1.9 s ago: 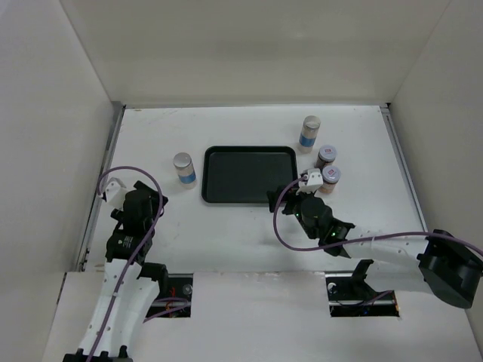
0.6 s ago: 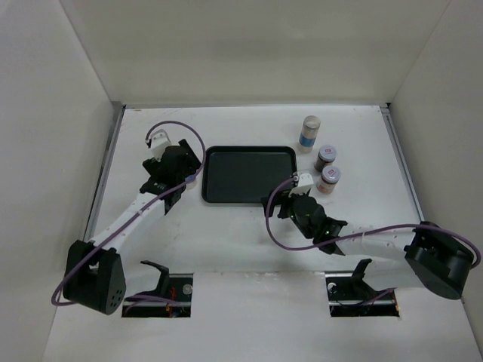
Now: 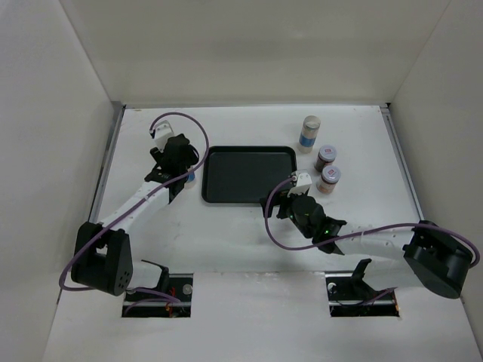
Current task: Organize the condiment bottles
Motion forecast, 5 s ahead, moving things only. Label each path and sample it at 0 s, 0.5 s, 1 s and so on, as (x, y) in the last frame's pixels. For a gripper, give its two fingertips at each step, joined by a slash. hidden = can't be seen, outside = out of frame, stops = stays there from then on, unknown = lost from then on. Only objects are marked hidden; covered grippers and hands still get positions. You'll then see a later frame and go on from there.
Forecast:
tall blue-label shaker: (185, 168) (199, 146) (216, 148) (220, 149) stops
short orange-label jar: (329, 179) (329, 179) (329, 179) (329, 179) (329, 179) (329, 179) hidden (248, 177) (231, 183) (222, 186) (222, 186)
robot's left gripper: (173, 159)/(188, 152) (181, 136)/(197, 129) (208, 137)/(223, 132) (202, 147)/(227, 138) (176, 167)/(185, 160) (183, 193)/(192, 185) (185, 190)/(194, 182) (176, 191)/(185, 181) stops
robot's right gripper: (260, 199)/(283, 194) (260, 199)/(283, 194) (262, 196)/(285, 192) (263, 195)/(285, 191) (287, 173)/(306, 175) (324, 169)/(349, 177) (321, 171)/(339, 176) (240, 170)/(258, 166) (208, 181)/(230, 173) (283, 123)/(308, 127) (298, 122)/(322, 125)

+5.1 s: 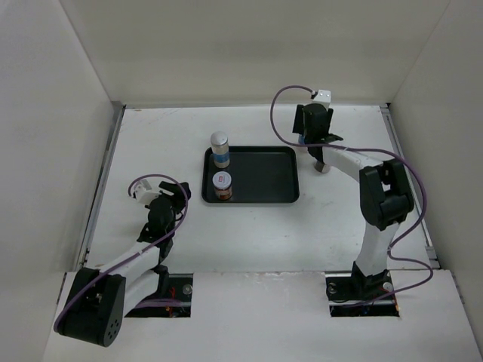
tall blue-label shaker: (308, 134) (294, 146) (285, 178) stops
short dark jar: (325, 158) (325, 158) (325, 158) (325, 158) (325, 158) (325, 158) (302, 155) (280, 154) stops
robot's left gripper: (176, 193)/(185, 183) (177, 194)/(186, 183) (179, 195)/(189, 184) (180, 194)/(190, 184) (184, 192)/(194, 182) (183, 194)/(194, 184) (184, 190)/(195, 180) (184, 190)/(195, 180) (179, 192)/(199, 176) (165, 202)/(184, 184) (161, 206)/(181, 187)
robot's right gripper: (301, 122)/(318, 124) (289, 134)/(307, 134) (276, 168)/(294, 166) (286, 155)/(313, 155) (317, 143)/(341, 149) (320, 150)/(336, 155) (293, 143)/(311, 145) (274, 149)/(290, 148) (274, 126)/(298, 128) (317, 168)/(339, 179) (311, 166)/(332, 177)

